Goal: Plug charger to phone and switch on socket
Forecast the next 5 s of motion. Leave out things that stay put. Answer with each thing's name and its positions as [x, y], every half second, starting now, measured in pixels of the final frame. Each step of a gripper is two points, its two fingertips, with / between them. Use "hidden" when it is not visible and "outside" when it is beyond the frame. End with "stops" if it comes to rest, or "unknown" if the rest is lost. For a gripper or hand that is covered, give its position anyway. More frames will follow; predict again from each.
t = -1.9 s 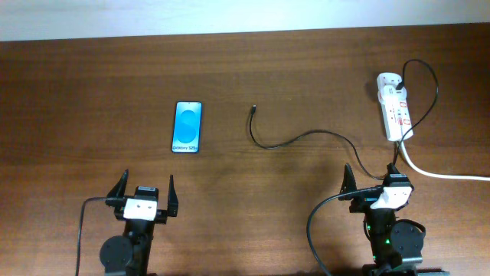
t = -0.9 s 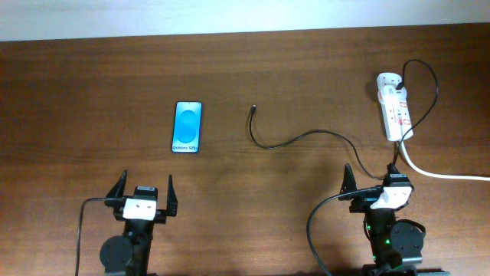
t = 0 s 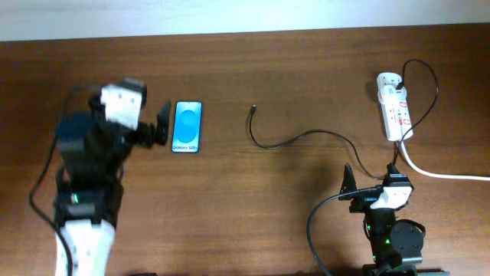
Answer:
blue-screen smartphone: [187, 126] [187, 126] [187, 126] [187, 126] [187, 126] [187, 126] [186, 128] [195, 116] [215, 104] [233, 94] [239, 99]
robot's left gripper: [124, 92]/[168, 105] [159, 77]/[194, 87] [168, 88]/[203, 93] [172, 118]/[205, 114] [169, 126]/[201, 124] [172, 128]/[202, 125] [176, 129]/[200, 126] [178, 106]/[204, 100] [208, 108]/[228, 91] [228, 108]/[240, 82] [241, 102]/[249, 73]
robot's right gripper: [348, 165]/[388, 164] [348, 165]/[388, 164] [348, 165]/[388, 164] [348, 165]/[388, 164] [348, 165]/[388, 164] [348, 165]/[388, 164] [348, 165]/[388, 164] [348, 165]/[388, 164] [341, 167]/[378, 165] [329, 148]/[364, 149] [311, 157]/[341, 162]

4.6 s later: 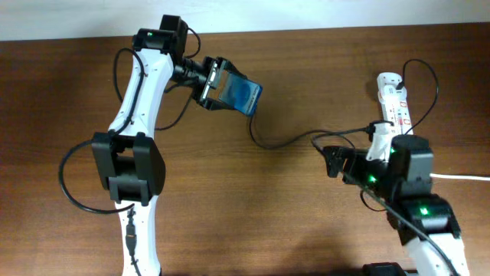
blue-screen smartphone: [236, 91] [240, 101] [245, 111] [248, 118] [251, 120] [254, 122] [263, 122] [304, 106] [311, 52] [279, 53] [282, 49]
robot's left gripper: [234, 106]/[244, 78] [236, 107]/[245, 79] [235, 125]/[247, 100] [247, 132]/[261, 108] [246, 132]/[260, 108] [246, 132]/[260, 108] [246, 135]/[265, 103] [258, 97]/[275, 69] [262, 65]/[265, 41] [269, 46]/[275, 23] [280, 40]/[283, 29]
robot's right gripper: [326, 149]/[359, 152] [306, 151]/[333, 156] [264, 114]/[283, 120] [253, 115]/[267, 120] [252, 122]/[262, 126] [253, 121]/[257, 123] [255, 123]/[255, 123] [315, 108]/[316, 109] [298, 52]/[299, 53] [278, 55]/[278, 56] [278, 50]/[278, 51]

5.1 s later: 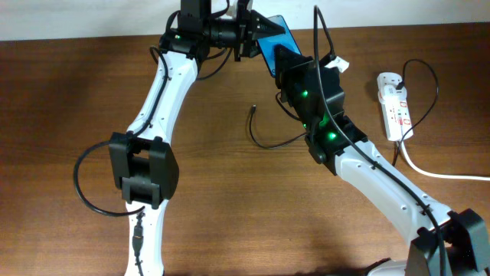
blue-screen smartphone: [283, 48] [283, 45] [226, 52] [199, 68] [197, 67] [197, 67] [197, 67] [197, 65] [200, 64] [218, 68] [219, 67]
black charger cable: [351, 141] [351, 141] [351, 141] [351, 141] [351, 141] [351, 141] [351, 141] [352, 141] [352, 141] [342, 143] [339, 144]
robot's left gripper: [280, 38]/[283, 30] [282, 34]/[282, 32] [226, 44]/[226, 43] [198, 58]/[198, 57] [198, 57]/[198, 57] [198, 58]/[198, 57] [198, 57]/[198, 57] [198, 58]/[198, 57] [204, 51]/[204, 51] [231, 58]/[231, 57] [215, 51]/[215, 50]
robot's right gripper: [278, 50]/[278, 50] [279, 46]/[279, 52] [287, 69]/[294, 86] [296, 99]/[311, 106] [251, 109]/[261, 112] [248, 111]/[256, 113] [249, 110]/[255, 112] [263, 92]/[264, 92] [266, 112]/[266, 112] [233, 126]/[233, 126] [236, 120]/[236, 120]

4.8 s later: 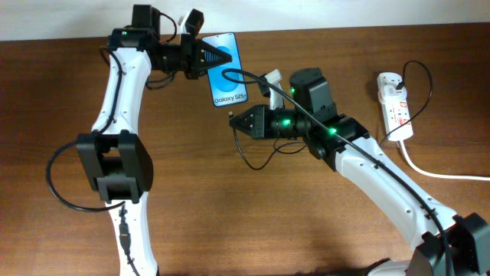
blue-screen smartphone: [224, 70] [211, 64] [231, 69] [233, 70] [234, 69] [234, 69] [234, 68] [236, 69] [237, 69] [240, 70] [244, 71]
robot's left gripper: [230, 57]/[230, 57] [215, 51]/[215, 50] [237, 57]/[237, 57] [241, 58]/[241, 58] [238, 57]/[238, 57] [239, 56]/[239, 56] [240, 55]/[240, 55] [243, 56]/[243, 56] [244, 57]/[244, 57] [248, 58]/[248, 58] [250, 59]/[250, 59]
robot's right gripper: [233, 122]/[233, 122] [240, 124]/[240, 124] [240, 121]/[241, 121] [241, 116]/[241, 116] [241, 116]/[241, 116] [244, 113]/[245, 113] [245, 115]/[245, 115] [244, 114]/[244, 114] [244, 115]/[244, 115] [247, 115]/[248, 115] [251, 114]/[252, 114]

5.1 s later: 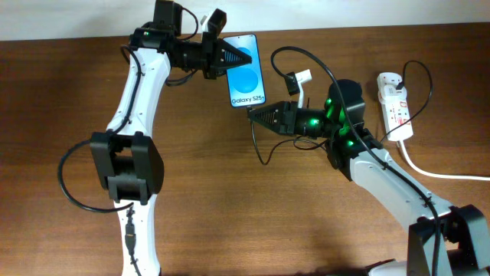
blue-screen smartphone: [244, 71] [244, 70] [241, 70] [237, 68] [237, 69] [239, 70] [241, 70] [243, 70] [233, 97] [225, 121] [224, 128]
black charger cable: [342, 142] [342, 142] [341, 141] [340, 141] [340, 141] [341, 141] [341, 141] [341, 141] [338, 147] [334, 153] [333, 154]
robot's left gripper: [250, 59]/[250, 59] [250, 59]/[250, 59] [249, 60]/[249, 59] [242, 57]/[242, 57] [246, 59]/[246, 58] [246, 59]/[246, 59] [247, 58]/[247, 58] [253, 60]/[253, 60] [233, 92]/[234, 92] [232, 120]/[232, 120] [225, 124]/[234, 119]
robot's right gripper: [251, 114]/[252, 114] [251, 113]/[251, 113] [250, 112]/[250, 112] [251, 105]/[256, 109] [245, 116]/[248, 118] [244, 119]/[244, 119] [243, 117]/[243, 117] [246, 112]/[249, 114] [271, 108]/[282, 120] [266, 125]/[284, 135] [265, 128]/[284, 139]

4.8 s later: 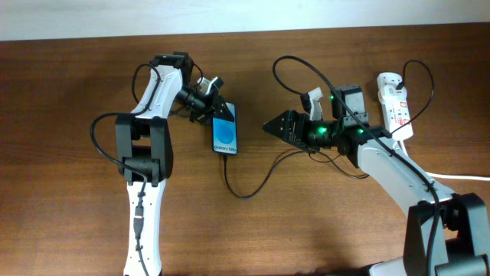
robot's left gripper: [228, 123]/[234, 119] [206, 125]/[219, 120] [161, 99]/[176, 93] [146, 94]/[179, 82] stops
robot's right gripper: [265, 128]/[283, 138] [266, 130]/[285, 142] [297, 123]/[316, 137] [359, 120]/[392, 134] [390, 132]/[426, 151] [473, 96]/outside [449, 91]/[469, 119] [414, 98]/[438, 120] [404, 101]/[428, 123] stops

